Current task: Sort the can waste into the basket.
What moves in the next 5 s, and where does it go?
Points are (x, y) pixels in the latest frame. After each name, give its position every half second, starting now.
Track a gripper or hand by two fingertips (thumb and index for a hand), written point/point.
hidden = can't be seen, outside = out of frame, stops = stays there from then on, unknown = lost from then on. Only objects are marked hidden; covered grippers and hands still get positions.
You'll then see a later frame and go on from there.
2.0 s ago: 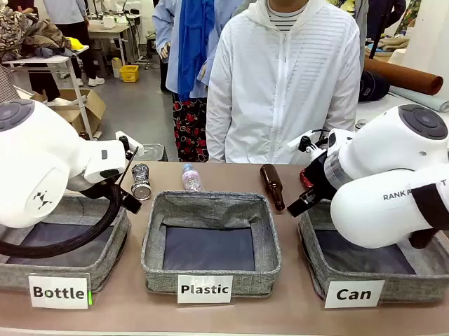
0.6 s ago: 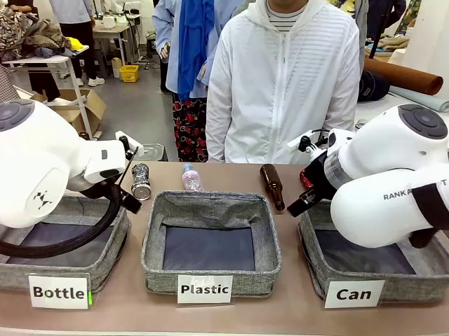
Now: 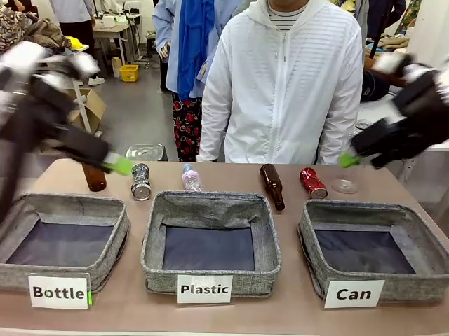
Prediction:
brown glass bottle: (93, 164) (93, 164) (96, 159) (106, 146) (98, 182) (91, 218) (88, 239) (94, 239) stops
right gripper: (340, 162)/(365, 164) outside outside outside outside outside (310, 159)/(341, 161) (297, 176)/(326, 174) (294, 183)/(324, 180) (297, 184)/(326, 182) (301, 187)/(323, 183)
hand on the left: outside (112, 139)/(99, 133) (108, 164)/(81, 171) (113, 151)/(100, 158) (104, 168)/(93, 173) (94, 186)/(86, 188) (96, 171)/(89, 173) (130, 148)/(121, 146) outside outside (234, 146)/(228, 153)

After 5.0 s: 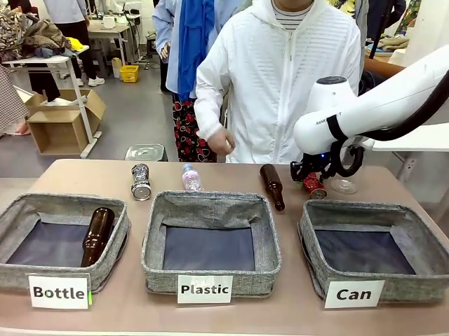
brown glass bottle: (272, 185) (273, 186) (235, 195) (197, 204) (159, 213) (121, 222) (84, 231) (46, 240) stops
crushed red can: (313, 183) (311, 182) (323, 186) (335, 189) (348, 193) (360, 196) (372, 200) (384, 204) (369, 262) stops
right gripper: (301, 187)/(323, 183) (304, 187)/(319, 183) (318, 191)/(331, 186) (332, 195)/(343, 189) (347, 199)/(355, 191) (361, 203)/(367, 194) (375, 207)/(379, 197) (389, 211)/(391, 200) (402, 222)/(386, 209) (356, 186)/(353, 188) (372, 150)/(369, 177)
hand on the left: (234, 146)/(228, 153) (283, 169)/(269, 190) (266, 165)/(254, 182) (250, 160)/(238, 173) (233, 155)/(222, 165) (216, 151)/(206, 156) (200, 146)/(190, 148) (183, 141)/(175, 139) outside outside (154, 157)/(131, 160)

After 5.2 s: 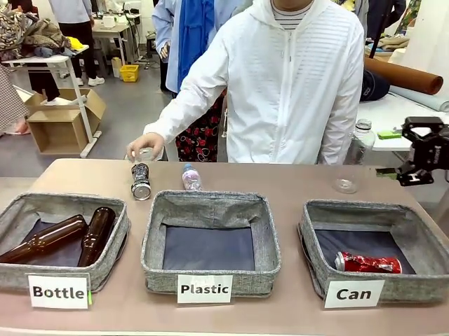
small plastic bottle with pink label: (192, 180) (192, 180) (192, 180) (194, 180) (199, 172) (196, 194) (187, 242) (190, 248) (195, 249) stops
large clear plastic bottle: (354, 158) (354, 158) (354, 158) (354, 158) (354, 158) (354, 158) (354, 158) (354, 158) (354, 158) (350, 159) (311, 133)
left gripper: outside outside outside outside (107, 140)/(84, 176) (62, 115)/(43, 153) outside outside outside (30, 87)/(18, 132) (110, 122)/(87, 150)
right gripper: (378, 135)/(376, 173) (363, 139)/(364, 174) stops
hand on the left: (154, 157)/(131, 160) (154, 182)/(124, 185) (153, 185)/(126, 185) (181, 185)/(157, 186) (211, 178)/(191, 184) (211, 195)/(182, 209) (218, 203)/(195, 215) (246, 148)/(240, 159) outside (247, 150)/(242, 158) (269, 131)/(267, 145)
hand on the right: outside outside outside outside outside outside outside outside (341, 134)/(360, 143) (336, 144)/(360, 153) (300, 124)/(316, 136)

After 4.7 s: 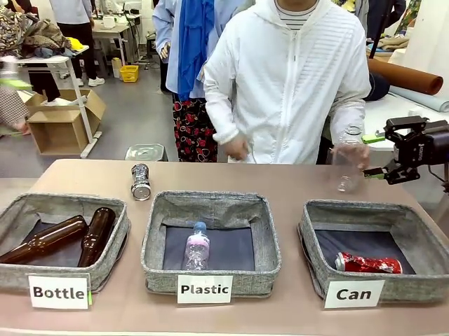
crushed black and silver can: (141, 182) (141, 182) (141, 182) (141, 182) (141, 182) (141, 182) (141, 182) (141, 182) (140, 182) (136, 178) (124, 156)
large clear plastic bottle: (348, 160) (286, 116) (267, 116) (246, 237) (251, 239) stops
left gripper: (30, 87)/(18, 132) (163, 146)/(133, 162) (159, 159)/(128, 170) (105, 123)/(81, 146) (104, 133)/(83, 157) (145, 155)/(116, 168) (153, 173)/(124, 181) (153, 180)/(128, 186) (149, 181)/(131, 185) (144, 176)/(130, 179) (133, 154)/(119, 155)
hand on the left: (247, 150)/(242, 158) (284, 118)/(284, 136) (284, 115)/(248, 158) (261, 225)/(212, 237) (268, 173)/(261, 180) (261, 133)/(258, 142) outside outside outside outside outside
hand on the right: (333, 150)/(360, 160) (279, 106)/(286, 120) (291, 150)/(295, 161) outside outside outside outside outside outside outside outside

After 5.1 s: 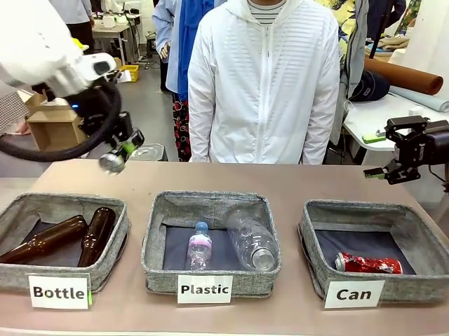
crushed black and silver can: (121, 152) (80, 188) (134, 179) (252, 176) (350, 199) (387, 218) (383, 235) (382, 241) stops
left gripper: (131, 150)/(117, 150) (87, 189)/(77, 184) (140, 182)/(130, 177) (256, 184)/(243, 180) (354, 211)/(334, 209) (396, 220)/(369, 218) (402, 219)/(368, 213) (394, 208)/(382, 197) (290, 145)/(271, 145) (214, 132)/(200, 145) (144, 131)/(140, 157)
right gripper: (363, 139)/(364, 174) (363, 140)/(365, 174) (389, 153)/(398, 183) (429, 171)/(445, 195) outside outside outside outside (377, 166)/(397, 184) (369, 152)/(382, 176) (358, 134)/(363, 165)

